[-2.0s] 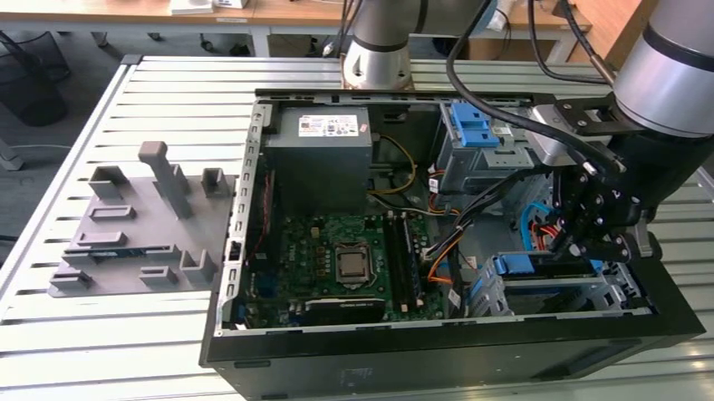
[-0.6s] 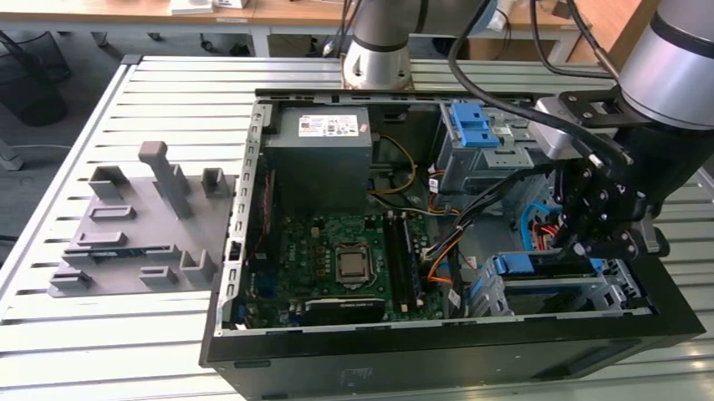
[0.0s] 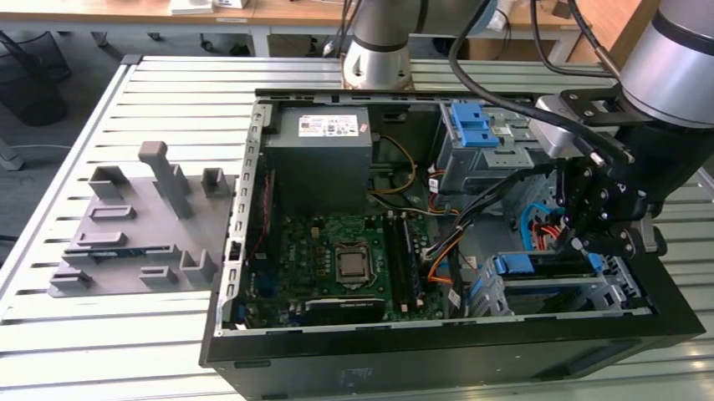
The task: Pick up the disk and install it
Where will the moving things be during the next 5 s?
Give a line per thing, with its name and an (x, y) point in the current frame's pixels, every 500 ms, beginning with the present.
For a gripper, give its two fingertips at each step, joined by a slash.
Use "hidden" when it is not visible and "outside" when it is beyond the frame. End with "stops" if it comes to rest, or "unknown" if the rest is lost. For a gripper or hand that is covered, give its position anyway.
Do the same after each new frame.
gripper: (566, 251)/(566, 251) (566, 251)/(566, 251) (566, 251)/(566, 251) (565, 251)/(565, 251) (567, 248)/(568, 248) (567, 246)/(567, 246) (559, 246)/(559, 246) (561, 242)/(561, 242) (562, 240)/(562, 240) (563, 237)/(564, 238) (565, 233)/(565, 233)

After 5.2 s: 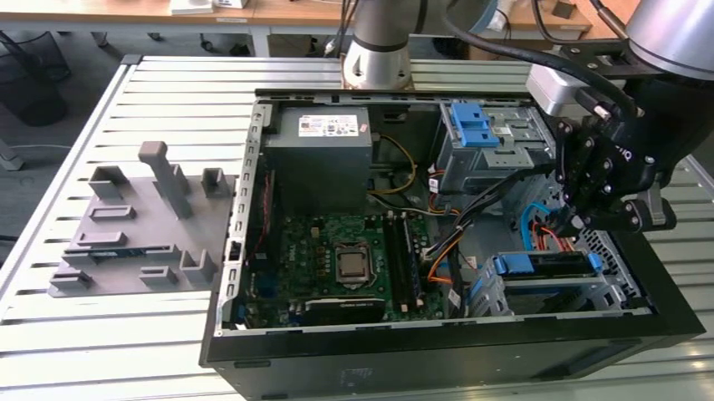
gripper: (565, 231)/(565, 232) (563, 230)/(563, 231) (560, 225)/(561, 225) (561, 223)/(561, 223) (560, 218)/(561, 219) (557, 212)/(557, 212) (555, 207)/(555, 208) (555, 207)/(555, 208) (552, 206)/(555, 212) (549, 205)/(556, 217) (548, 207)/(555, 218)

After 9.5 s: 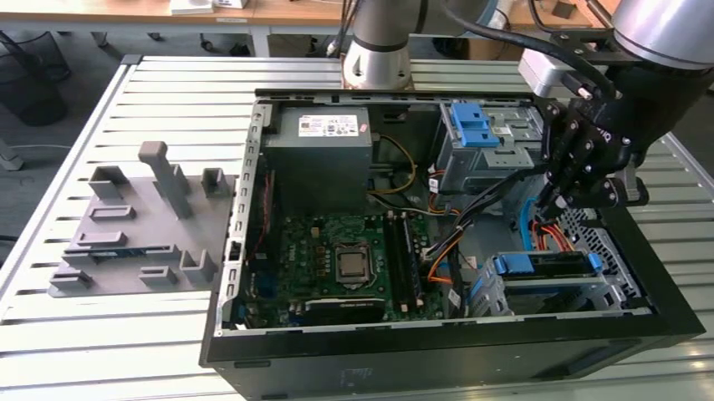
gripper: (546, 207)/(549, 212) (547, 213)/(550, 218) (547, 223)/(549, 229) (546, 225)/(548, 230) (546, 231)/(549, 237) (546, 237)/(549, 242) (546, 238)/(549, 244) (546, 243)/(549, 249) stops

